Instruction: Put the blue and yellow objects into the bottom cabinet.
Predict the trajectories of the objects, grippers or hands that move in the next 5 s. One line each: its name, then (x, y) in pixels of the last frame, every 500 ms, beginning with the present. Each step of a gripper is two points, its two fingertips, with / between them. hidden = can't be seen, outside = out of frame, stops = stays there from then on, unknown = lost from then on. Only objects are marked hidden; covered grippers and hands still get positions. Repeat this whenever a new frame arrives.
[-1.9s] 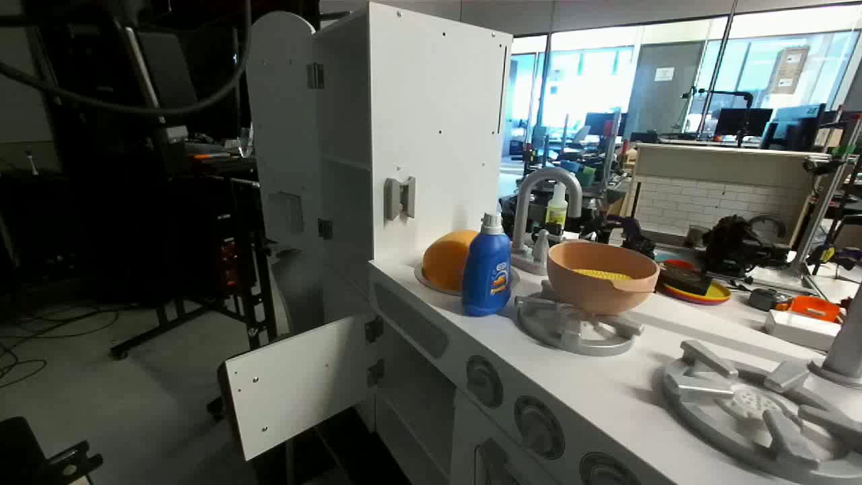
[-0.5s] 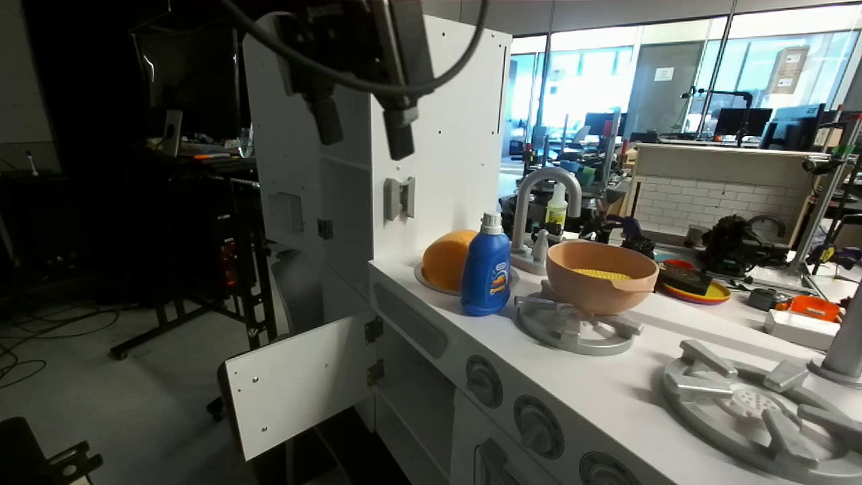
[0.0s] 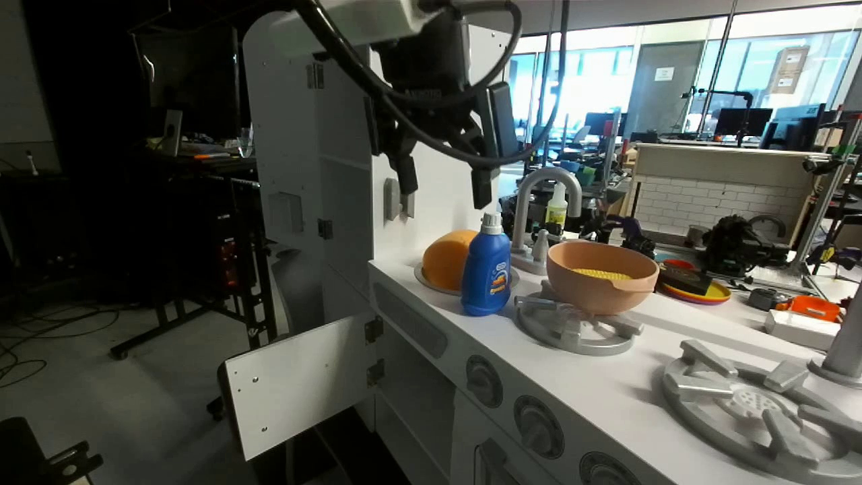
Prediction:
blue detergent bottle: (486, 269) (486, 269) (486, 269) (483, 265) (473, 278) (441, 321) (405, 364) (369, 408) (354, 430) (370, 422) (389, 419)
gripper: (480, 205)/(413, 195) (511, 249)/(446, 237) (507, 272)/(451, 261) (502, 271)/(471, 264) (495, 278)/(462, 272) (458, 336)/(414, 328) (373, 381)/(332, 374) (360, 411)/(326, 401) (362, 436)/(334, 424) (388, 408)/(363, 399) (409, 413)/(384, 405)

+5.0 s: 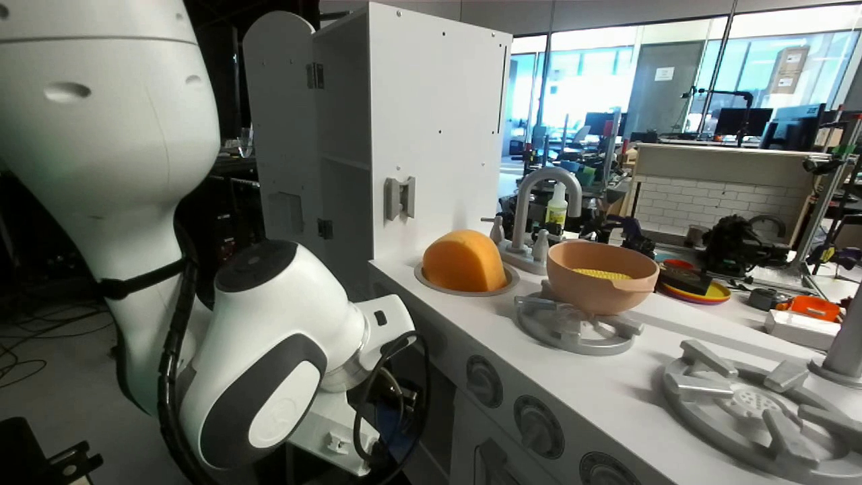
blue detergent bottle: (389, 419) (398, 409) (407, 399) (415, 390) (425, 385) (434, 381) (443, 379) stops
gripper: (409, 413)/(384, 405) (414, 408)/(390, 401) (411, 401)/(388, 395) (423, 376)/(401, 370) (430, 380)/(409, 375) (439, 383)/(406, 377) (442, 379)/(402, 372) (425, 384)/(381, 383) (402, 357)/(348, 365) (417, 254)/(354, 264) (515, 134)/(434, 139)

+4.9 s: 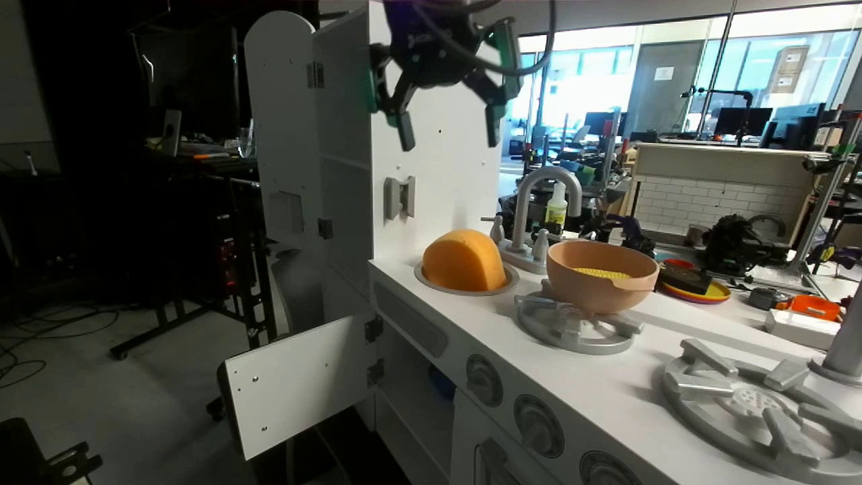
gripper: (493, 145)/(415, 151) (614, 188)/(528, 180) (607, 255)/(549, 224) (637, 233)/(580, 202) (625, 258)/(573, 226) (646, 273)/(587, 243) (645, 264)/(588, 236) (633, 271)/(581, 242) (627, 285)/(577, 255) (623, 297)/(575, 266) (620, 298)/(581, 274)

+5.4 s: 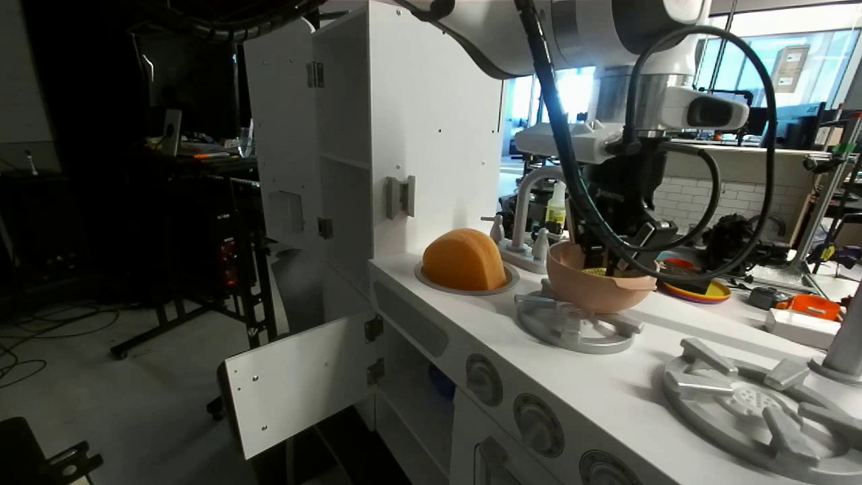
yellow toy corn cob: (599, 278) (600, 238) (600, 198) (608, 147) (568, 113) (487, 134) (401, 161) (355, 215) (316, 274) (294, 310) (279, 338)
gripper: (611, 298)/(593, 287) (617, 267)/(597, 260) (618, 209)/(591, 206) (638, 154)/(603, 154) (579, 138)/(543, 130) (499, 140)/(460, 119) (407, 199)/(370, 170) (373, 246)/(341, 223) (344, 296)/(311, 280) (295, 330)/(265, 320) (246, 378)/(222, 368)

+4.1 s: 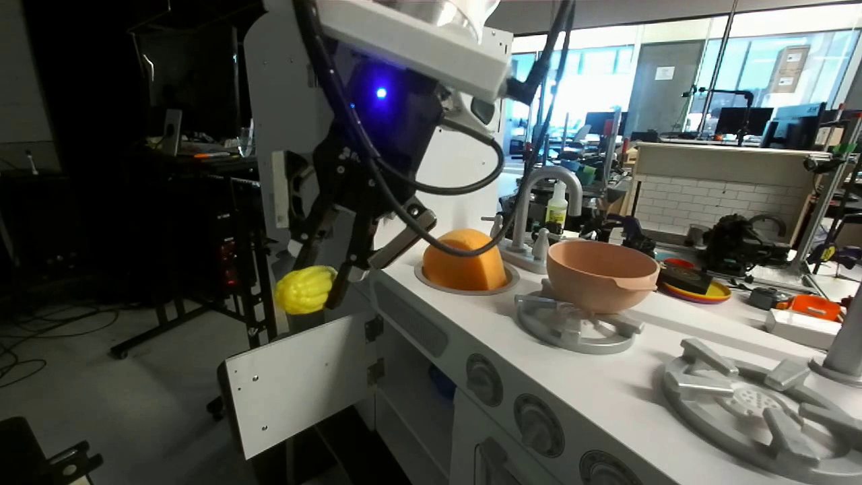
yellow toy corn cob: (306, 290) (290, 317) (274, 345) (281, 375) (328, 406) (360, 424) (387, 422) (410, 399) (411, 424) (406, 419) (395, 411)
gripper: (331, 306)/(299, 292) (278, 340)/(249, 330) (252, 381)/(229, 370) (302, 368)/(285, 358) (349, 406)/(333, 397) (376, 421)/(361, 414) (402, 420)/(388, 413) (420, 398)/(407, 392) (421, 413)/(409, 408) (419, 405)/(406, 400) (411, 396)/(399, 391)

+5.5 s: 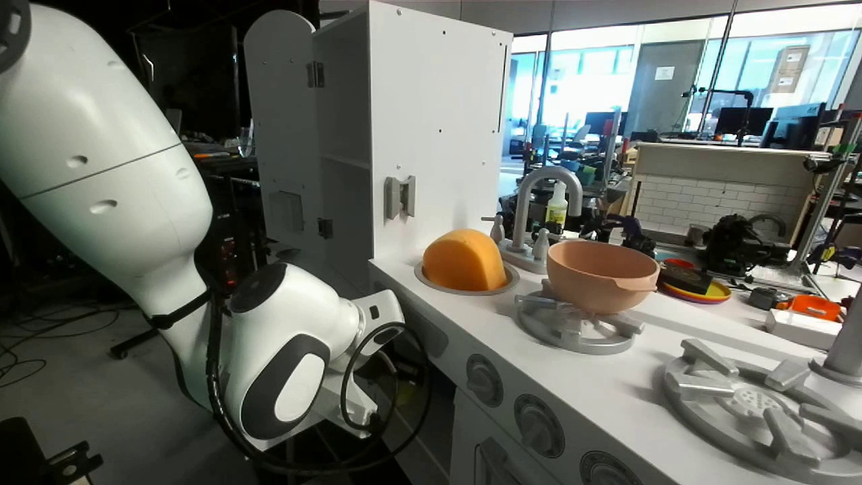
yellow toy corn cob: (403, 392) (415, 390) (422, 391) (421, 395) stops
gripper: (419, 380)/(406, 376) (429, 379)/(417, 375) (441, 377)/(421, 371) (451, 381)/(414, 371) (452, 377)/(416, 367) (437, 379)/(399, 373) (420, 380)/(376, 376) (382, 340)/(331, 342) (297, 269)/(245, 270) (248, 304)/(194, 302) (246, 337)/(196, 331)

